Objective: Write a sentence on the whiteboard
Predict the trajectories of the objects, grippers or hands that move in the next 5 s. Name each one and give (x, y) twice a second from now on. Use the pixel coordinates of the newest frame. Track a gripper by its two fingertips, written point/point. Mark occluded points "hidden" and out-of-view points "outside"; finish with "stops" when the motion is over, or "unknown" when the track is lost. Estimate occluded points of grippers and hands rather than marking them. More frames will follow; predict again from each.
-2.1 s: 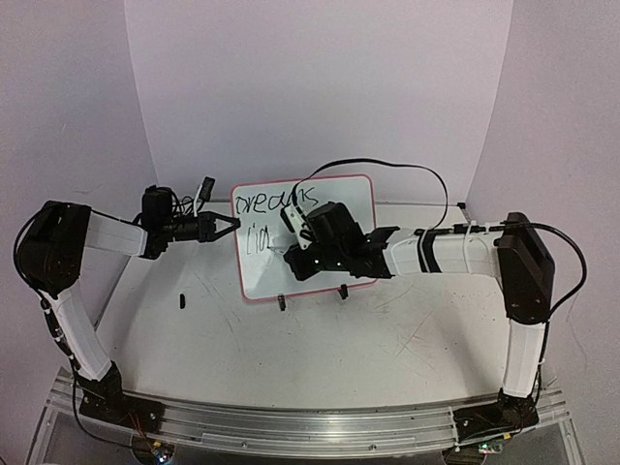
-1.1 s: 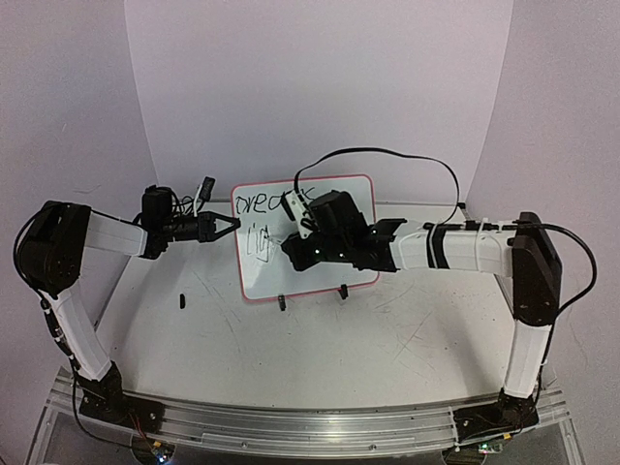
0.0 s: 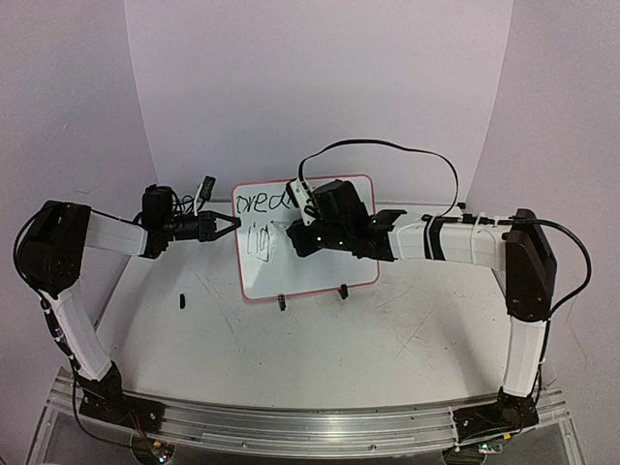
whiteboard marker: (288, 228) (285, 246) (285, 253) (287, 239) (294, 244) (297, 233) (300, 224) (300, 221) (298, 230) (297, 248) (301, 244)
right gripper: (287, 231)/(292, 225) (285, 250)/(290, 243) (286, 257)/(291, 250) (287, 243)/(292, 236) (292, 247)/(297, 241) (296, 237)/(301, 230) (298, 227)/(303, 221) (298, 226)/(303, 220) (296, 234)/(301, 228) (297, 252)/(301, 246) (300, 248)/(304, 241)

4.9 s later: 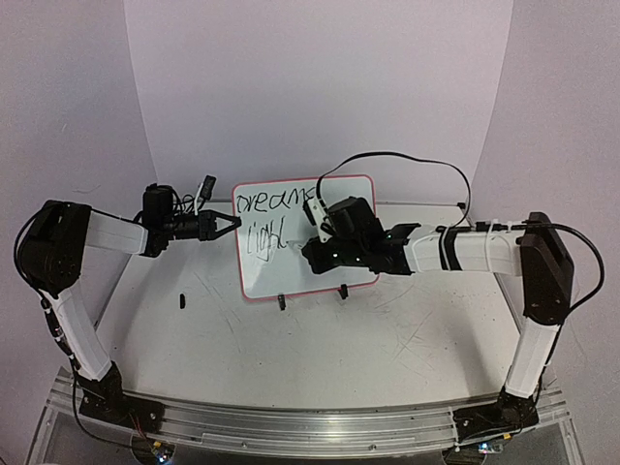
whiteboard marker: (302, 246) (290, 230) (292, 232) (304, 232) (307, 228) (312, 227) (320, 229) (320, 230) (315, 230) (315, 228) (315, 244)
right gripper: (301, 250)/(306, 243) (289, 232)/(294, 227) (291, 235)/(296, 229) (302, 236)/(307, 230) (306, 232)/(311, 226) (312, 230)/(316, 225) (320, 232)/(325, 227) (320, 233)/(325, 228) (315, 232)/(320, 227) (314, 232)/(319, 226) (315, 248)/(320, 241)

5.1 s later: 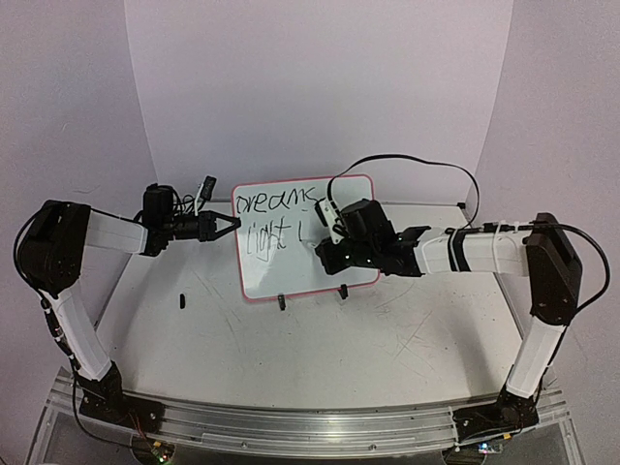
whiteboard marker: (315, 246) (316, 257) (316, 233) (315, 228) (318, 229) (323, 231) (321, 236) (323, 239) (335, 231) (335, 228) (329, 229)
right gripper: (315, 250)/(320, 243) (315, 261)/(320, 254) (315, 236)/(320, 230) (314, 231)/(319, 225) (316, 232)/(321, 227) (321, 234)/(326, 229) (320, 240)/(325, 233) (322, 242)/(326, 236) (333, 234)/(338, 229) (333, 232)/(338, 226) (328, 233)/(332, 227)

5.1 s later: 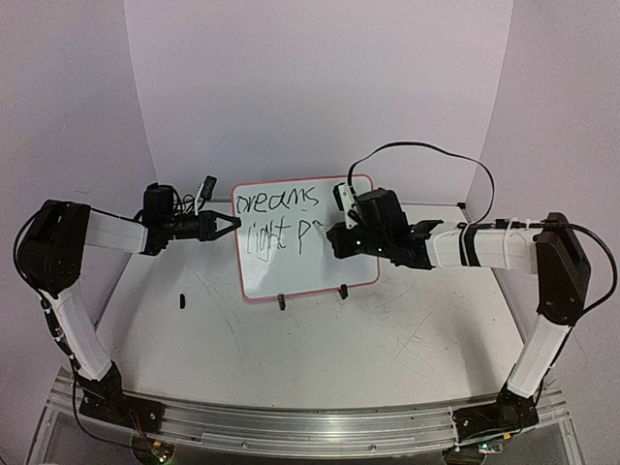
whiteboard marker: (328, 230) (329, 236) (334, 235) (335, 235) (335, 235) (342, 228) (342, 224) (337, 222) (337, 216) stops
right gripper: (326, 233)/(331, 228) (327, 239)/(332, 233) (332, 239)/(337, 232) (333, 238)/(338, 232) (333, 239)/(338, 232) (340, 232)/(344, 226) (341, 227)/(346, 222) (336, 225)/(341, 220) (335, 219)/(340, 214) (338, 221)/(342, 215) (340, 222)/(344, 216)

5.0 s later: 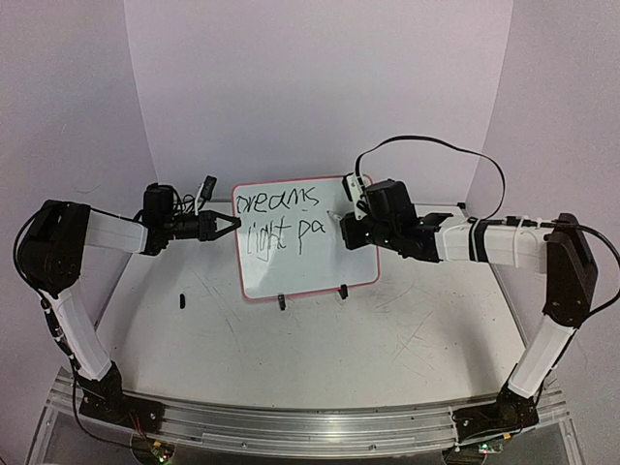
whiteboard marker: (341, 219) (341, 228) (344, 233) (345, 232) (338, 228) (342, 225) (350, 216) (348, 218) (348, 222) (350, 231) (351, 234)
right gripper: (340, 222)/(344, 216) (339, 231)/(343, 226) (342, 237)/(346, 231) (343, 235)/(347, 229) (336, 231)/(340, 225) (340, 228)/(344, 222) (348, 219)/(353, 214) (346, 221)/(351, 215) (346, 226)/(351, 220) (348, 235)/(353, 229) (349, 237)/(354, 231)

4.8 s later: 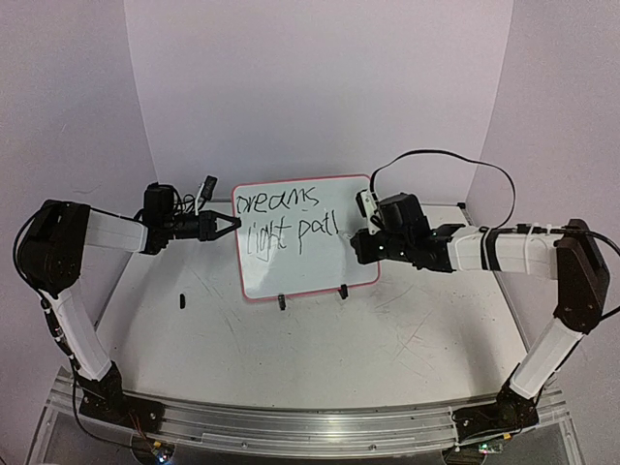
whiteboard marker: (352, 237) (350, 228) (352, 228) (355, 229) (360, 231) (363, 227) (359, 225) (359, 228) (361, 234) (360, 242) (366, 240)
right gripper: (350, 240)/(355, 234) (348, 231)/(353, 225) (349, 231)/(354, 225) (353, 232)/(357, 226) (358, 234)/(361, 228) (361, 230)/(365, 224) (357, 228)/(362, 222) (357, 231)/(361, 225) (359, 237)/(363, 231) (358, 246)/(362, 239) (364, 244)/(368, 237)

